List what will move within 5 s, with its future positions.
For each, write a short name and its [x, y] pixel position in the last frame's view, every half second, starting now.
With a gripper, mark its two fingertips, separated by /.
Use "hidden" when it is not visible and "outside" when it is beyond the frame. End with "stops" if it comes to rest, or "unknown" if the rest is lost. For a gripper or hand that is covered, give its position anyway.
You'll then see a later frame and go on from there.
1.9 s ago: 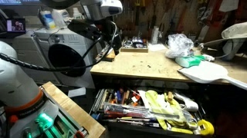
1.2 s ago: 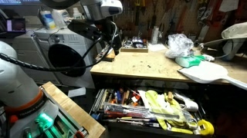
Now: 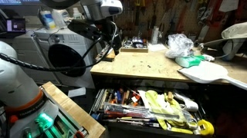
gripper: [117, 54]/[105, 48] [122, 29]/[107, 28] outside outside outside outside outside outside outside outside outside

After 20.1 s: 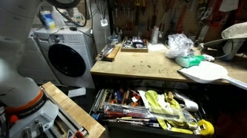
small orange-handled screwdriver: hidden hidden hidden hidden [165, 38] [163, 40] [160, 50] [158, 57] [158, 59] [158, 60] [158, 61]
gripper: outside outside [177, 15]/[176, 14] [170, 37]/[170, 36] [170, 40]/[170, 39] [167, 42]/[167, 41] [162, 54]/[163, 53] [161, 59]/[161, 58] [159, 62]/[160, 61] [160, 64]/[160, 63] [160, 65]/[163, 62]

